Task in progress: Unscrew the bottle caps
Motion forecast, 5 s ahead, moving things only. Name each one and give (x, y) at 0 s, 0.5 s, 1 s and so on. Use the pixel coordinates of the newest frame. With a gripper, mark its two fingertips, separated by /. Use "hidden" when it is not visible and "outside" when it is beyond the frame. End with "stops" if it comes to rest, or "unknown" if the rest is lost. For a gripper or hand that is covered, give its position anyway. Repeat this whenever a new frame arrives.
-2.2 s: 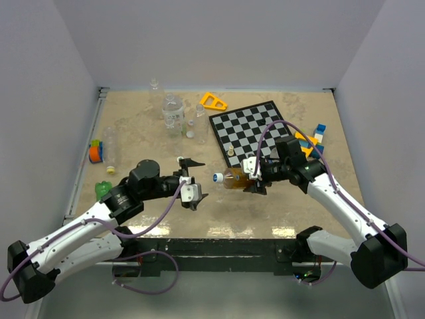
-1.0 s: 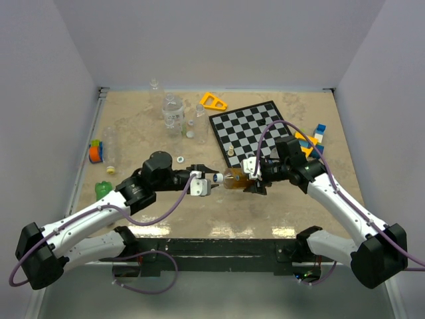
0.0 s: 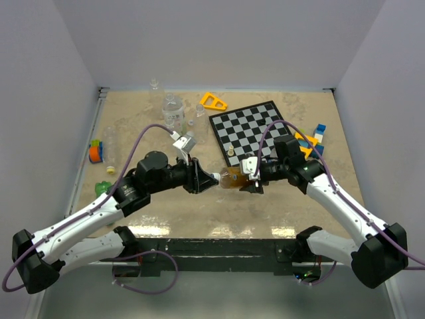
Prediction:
robot's left gripper: (212, 177)/(217, 180) (198, 168)/(210, 185) (197, 164)/(204, 191) (209, 166)/(211, 193) (216, 166)/(217, 191) (218, 170)/(218, 186) (219, 175)/(220, 182) (213, 175)/(218, 177) (207, 170)/(219, 178) (191, 164)/(204, 189) (207, 165)/(211, 193)

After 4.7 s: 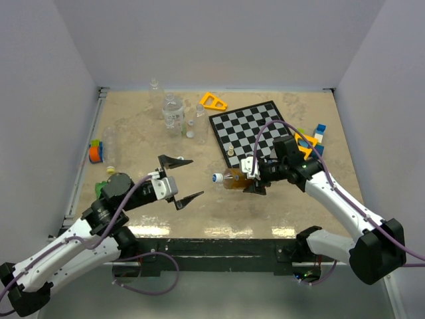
robot's left gripper: (193, 161)/(203, 190) (212, 166)/(214, 193) (220, 171)/(220, 187) (219, 174)/(220, 183) (217, 175)/(222, 176) (217, 175)/(222, 175) (211, 171)/(224, 178) (199, 166)/(207, 194) (215, 171)/(217, 191) (218, 173)/(219, 182) (219, 169)/(221, 177)

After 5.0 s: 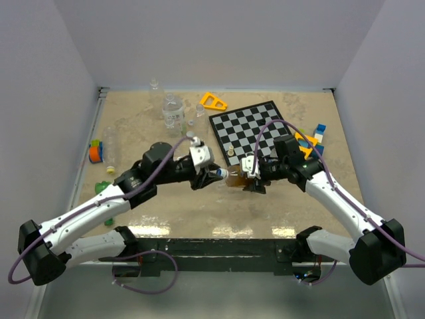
white and blue bottle cap: (222, 173) (215, 160) (209, 162) hidden hidden hidden hidden hidden hidden (225, 183) (225, 183)
robot's left gripper: (219, 167)/(222, 175) (213, 154)/(219, 158) (204, 158)/(211, 161) (205, 182)/(211, 184) (214, 183)/(220, 185) (221, 180)/(227, 182) (218, 178)/(230, 180) (199, 181)/(215, 188) (197, 182)/(208, 197) (202, 179)/(211, 198) (204, 175)/(214, 193)

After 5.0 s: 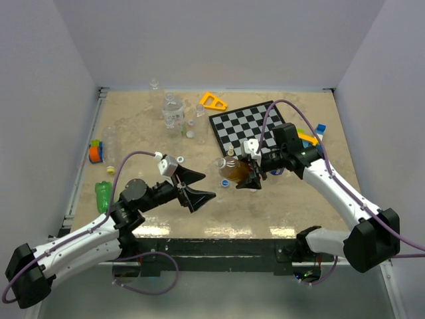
amber tea bottle: (234, 170) (235, 167) (235, 167) (235, 167) (234, 167) (224, 166) (211, 163) (216, 157) stops
robot's left gripper: (205, 175)/(215, 193) (213, 171)/(224, 187) (214, 148)/(227, 160) (219, 150)/(228, 156) (222, 152)/(227, 157) (211, 150)/(217, 154) (207, 147)/(214, 152) (216, 137)/(222, 141) (217, 139)/(223, 143) (215, 141)/(221, 144) (210, 141)/(223, 148)
robot's right gripper: (236, 186)/(233, 167) (235, 183)/(233, 165) (235, 183)/(233, 165) (235, 183)/(233, 165) (235, 183)/(233, 164) (238, 185)/(235, 159) stops

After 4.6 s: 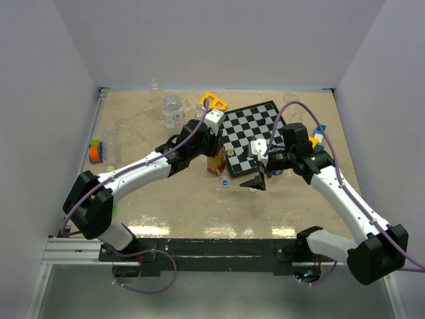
robot's left gripper: (215, 141)/(221, 144) (207, 141)/(223, 149) (202, 139)/(221, 149) (194, 134)/(214, 146) (171, 132)/(195, 145) (148, 147)/(175, 155) (136, 150)/(162, 154) (136, 152)/(161, 155) (135, 152)/(159, 153) (136, 152)/(159, 152) (135, 149)/(158, 149)

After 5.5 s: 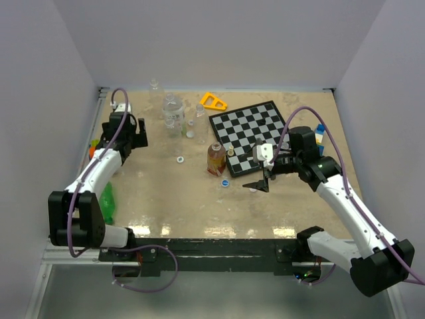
clear bottle with yellow cap: hidden (110, 150) (111, 150) (118, 147) (119, 124) (172, 122) (218, 125) (228, 118) (230, 114) (235, 113) (239, 124)
robot's left gripper: (117, 142)/(140, 139) (102, 148)/(124, 142) (103, 153)/(123, 147) (115, 148)/(122, 146) (115, 122)/(125, 119) (177, 120)/(185, 123) (228, 120)/(236, 120) (231, 113)/(239, 112) (234, 107)/(241, 106) (236, 108)/(246, 107) (192, 117)/(210, 128)
robot's right gripper: (243, 185)/(242, 157) (243, 185)/(242, 157) (243, 185)/(241, 157) (243, 185)/(241, 157) (245, 184)/(243, 157) (242, 171)/(241, 141) (234, 152)/(238, 130) (231, 134)/(242, 120) (227, 136)/(238, 123) (231, 134)/(236, 127) (241, 147)/(246, 134)

